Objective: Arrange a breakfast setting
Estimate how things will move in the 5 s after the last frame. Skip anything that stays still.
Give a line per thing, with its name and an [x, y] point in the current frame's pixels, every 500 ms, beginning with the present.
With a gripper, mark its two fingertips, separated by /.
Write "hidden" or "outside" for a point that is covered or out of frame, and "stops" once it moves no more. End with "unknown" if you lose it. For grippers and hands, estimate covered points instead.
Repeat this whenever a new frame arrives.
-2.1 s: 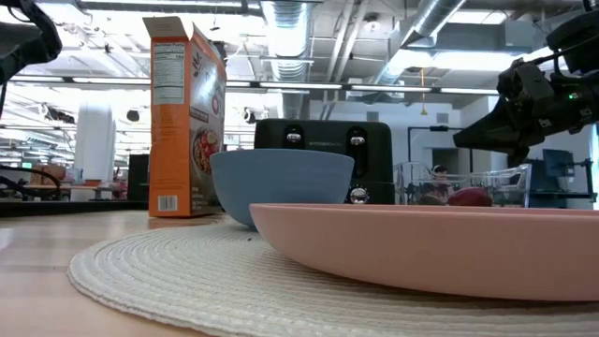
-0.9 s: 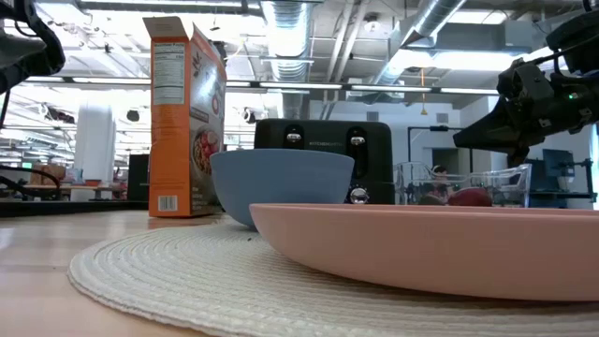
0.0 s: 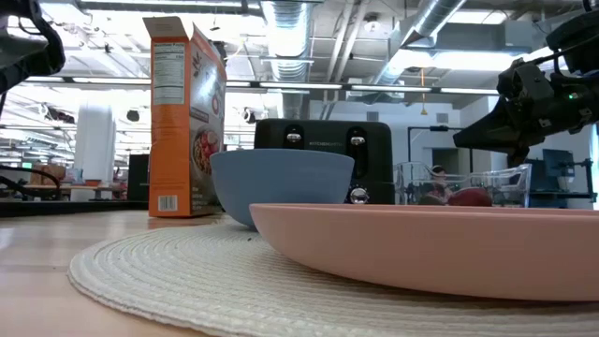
metal spoon: hidden hidden hidden [157, 45] [156, 81] [171, 113] [188, 142] [190, 166] [191, 168] [193, 169] [190, 173]
pink plate: [444, 249] [444, 249] [444, 249] [444, 249] [444, 249] [444, 249] [444, 249] [444, 249] [447, 249] [430, 246] [408, 242]
round woven placemat: [337, 281] [337, 281] [337, 281] [337, 281] [337, 281] [337, 281] [337, 281] [337, 281] [339, 282] [333, 279] [323, 275]
robot's left gripper: outside outside outside outside outside [170, 11]/[170, 11] [187, 58]/[187, 58] [196, 81]/[195, 81] [196, 80]/[196, 80] [193, 91]/[192, 91] [194, 98]/[193, 98]

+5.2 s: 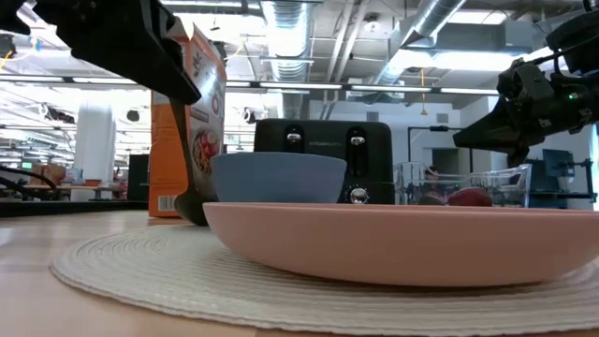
metal spoon: [190, 174] [189, 175] [187, 176] [186, 177] [191, 187] [180, 200] [160, 208] [141, 217] [122, 226] stops
robot's left gripper: [195, 100]/[193, 100] [196, 98]/[193, 98] [192, 100]/[188, 99] [193, 114]/[189, 113] [200, 141]/[196, 142] [188, 162]/[178, 165] [180, 170]/[163, 168] [166, 180]/[141, 179] [159, 182]/[132, 175] [221, 44]/[216, 23] outside

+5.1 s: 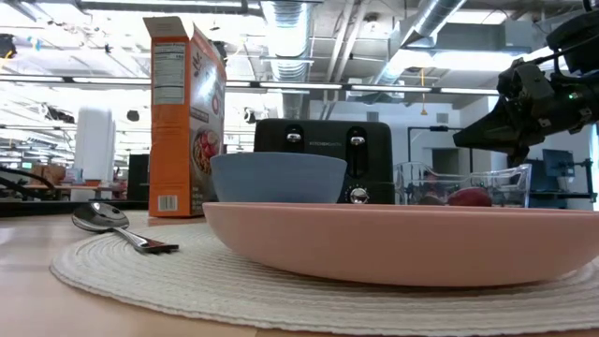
robot's right gripper: [454, 137]/[455, 143] [454, 138]/[455, 143] [450, 123]/[451, 131] [446, 107]/[448, 118] [446, 81]/[445, 92] [442, 30]/[442, 42] [403, 27]/[410, 48] [359, 66]/[372, 81] [341, 101]/[358, 111] [342, 128]/[361, 134] [346, 136]/[360, 140]

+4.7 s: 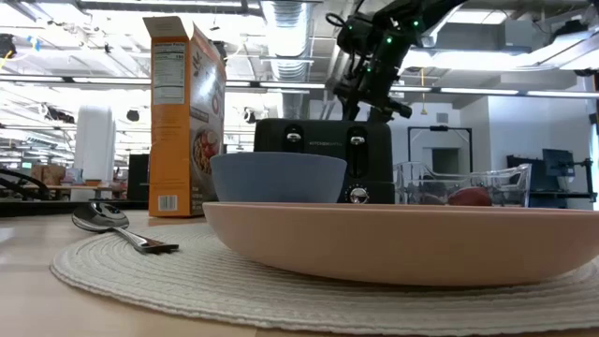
bagel half: hidden hidden hidden hidden [361, 85] [386, 64] [407, 71] [418, 73] [411, 61] [399, 72] [402, 128]
robot's left gripper: outside outside outside outside outside outside outside outside outside outside [138, 5]/outside
robot's right gripper: [344, 134]/[363, 139] [349, 138]/[358, 140] [352, 137]/[357, 138] [354, 112]/[359, 113] [358, 66]/[363, 68] [394, 46]/[399, 48] [403, 61]/[407, 65] [415, 59]/[418, 68] [404, 50]/[405, 64] [394, 54]/[394, 73] [381, 109]/[382, 129]

